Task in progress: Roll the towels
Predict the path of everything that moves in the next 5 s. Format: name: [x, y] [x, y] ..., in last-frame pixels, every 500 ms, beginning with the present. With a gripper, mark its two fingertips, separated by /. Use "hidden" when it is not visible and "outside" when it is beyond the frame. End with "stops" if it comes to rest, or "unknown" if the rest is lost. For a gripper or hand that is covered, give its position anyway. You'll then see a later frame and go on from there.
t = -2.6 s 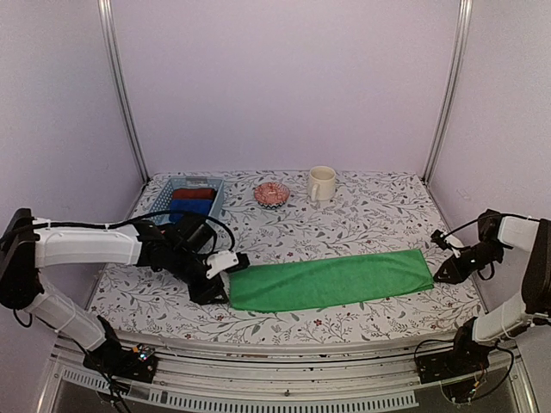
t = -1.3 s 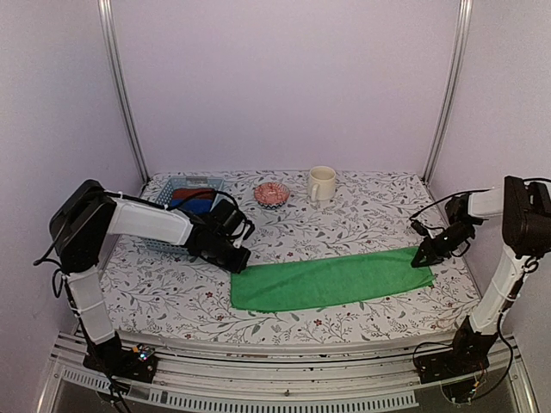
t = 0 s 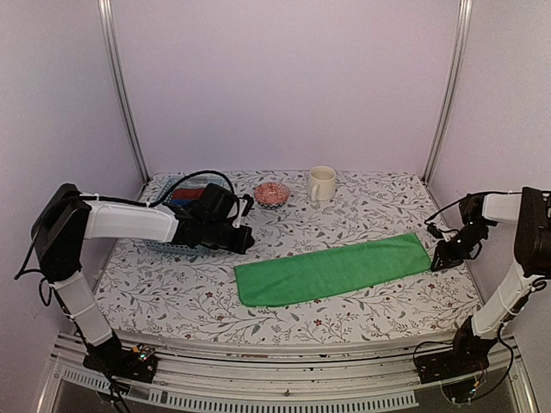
green towel: [331, 271] [331, 271] [332, 271] [333, 270] [350, 266] [356, 263] [349, 265] [342, 268] [337, 269] [332, 269] [330, 271]
robot's left gripper: [251, 242]/[253, 243] [230, 226]/[252, 233] [220, 206]/[246, 213] [222, 208]/[246, 215] [220, 211]/[244, 218] [219, 214]/[243, 221] [233, 227]/[251, 231] [246, 251]/[261, 254] [258, 270]/[265, 271] [263, 279]/[270, 280] [264, 284]/[271, 284]
robot's right gripper: [432, 268]/[437, 267] [427, 247]/[434, 246] [419, 253]/[427, 251] [421, 252]/[424, 251] [435, 239]/[436, 239] [445, 225]/[446, 224] [405, 237]/[406, 237] [380, 247]/[380, 246] [346, 252]/[346, 252] [320, 257]/[320, 257] [300, 271]/[300, 271]

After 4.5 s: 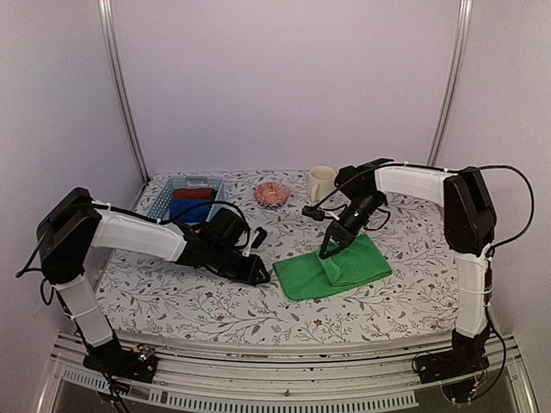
robot's left gripper: [263, 279]/[270, 280] [264, 283]/[271, 284] [264, 288]/[270, 289] [260, 280]/[267, 281] [266, 257]/[275, 260] [264, 265]/[273, 267] [283, 269]/[295, 273] [269, 277]/[282, 281] [285, 267]/[296, 271] [269, 261]/[274, 263] [252, 256]/[261, 259]
robot's right gripper: [322, 257]/[322, 257] [300, 271]/[301, 271] [294, 273]/[295, 272] [292, 264]/[296, 260] [319, 241]/[320, 236] [304, 242]/[304, 236] [346, 261]/[353, 256] stops

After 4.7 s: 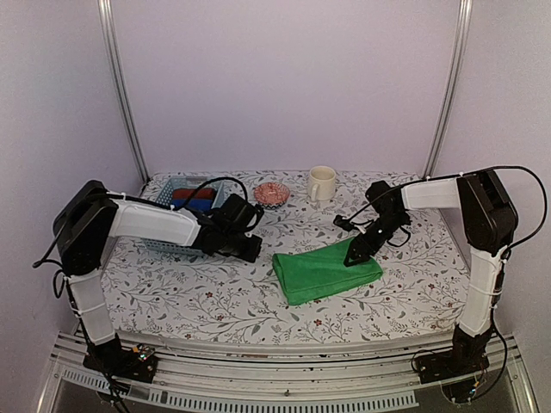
robot's left gripper: [251, 249]/[260, 252] [259, 260]/[267, 261] [278, 261]/[287, 259] [280, 266]/[288, 265] [289, 274]/[292, 273] [282, 289]/[288, 288] [286, 290]/[291, 289] [287, 286]/[291, 285] [289, 281]/[296, 280] [291, 291]/[291, 291] [291, 290]/[291, 290]

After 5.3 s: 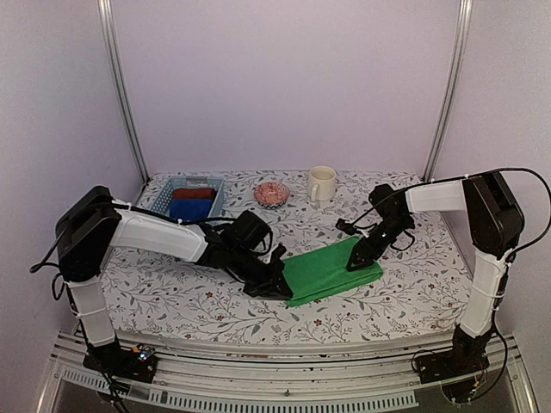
robot's left gripper: [291, 296]/[291, 296] [284, 284]/[289, 284] [301, 287]/[302, 287] [298, 244]/[300, 245] [341, 261]/[343, 264] [351, 304]/[352, 305] [308, 322]/[309, 324] [281, 269]/[291, 280] [272, 241]/[299, 264] [297, 257]/[305, 274] [306, 289]/[309, 310]
robot's right gripper: [348, 269]/[354, 263] [350, 235]/[356, 228] [348, 247]/[353, 241] [367, 274]/[373, 268] [386, 214]/[403, 205] [394, 206]/[405, 200] [368, 236]/[374, 228] [317, 244]/[319, 239] [323, 247]/[327, 245] [340, 220]/[347, 212] [360, 202]/[371, 183]

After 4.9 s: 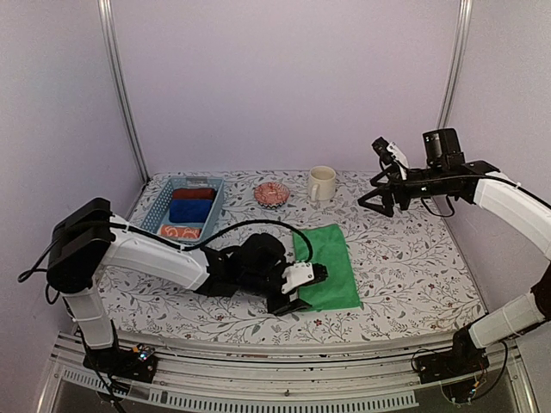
robot's left gripper: [306, 285]/[310, 307] [312, 300]/[313, 316] [317, 303]/[317, 305] [317, 303]/[317, 304] [314, 303]/[314, 304] [311, 305]/[311, 305] [309, 303]/[309, 303] [309, 298]/[310, 299] [293, 293]/[295, 296] [320, 297]/[320, 311] [324, 300]/[322, 313]
robot's right gripper: [359, 201]/[371, 182] [367, 257]/[369, 241] [363, 301]/[360, 281] [351, 318]/[347, 293] [346, 310]/[344, 289] [344, 305]/[344, 301] [345, 310]/[344, 307] stops

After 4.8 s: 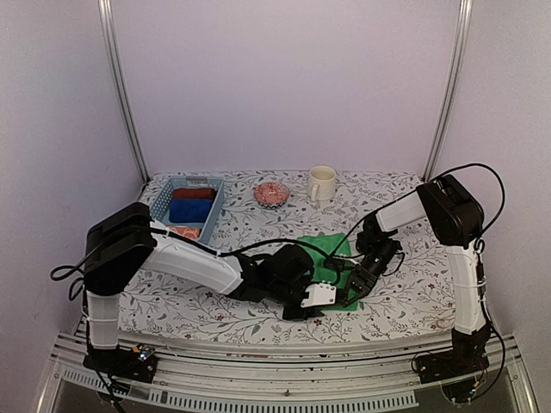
green towel: [326, 273] [326, 273] [327, 272] [329, 275] [330, 281] stops
robot's left gripper: [324, 302]/[322, 315] [319, 299]/[317, 313] [317, 294]/[315, 306] [319, 306]/[319, 307] [324, 311]/[324, 311] [325, 314]/[325, 314] [322, 314]/[322, 314] [310, 307]/[312, 308] [298, 300]/[301, 311] [319, 304]/[318, 320] [321, 307]/[321, 312]
robot's right gripper: [344, 306]/[344, 306] [345, 306]/[345, 307] [345, 306]/[345, 307] [363, 282]/[362, 277] [365, 313]/[362, 300] [344, 320]/[342, 305] [343, 318]/[342, 314] [341, 316]/[340, 314] [341, 312]/[341, 312] [341, 312]/[341, 312] [348, 305]/[347, 304]

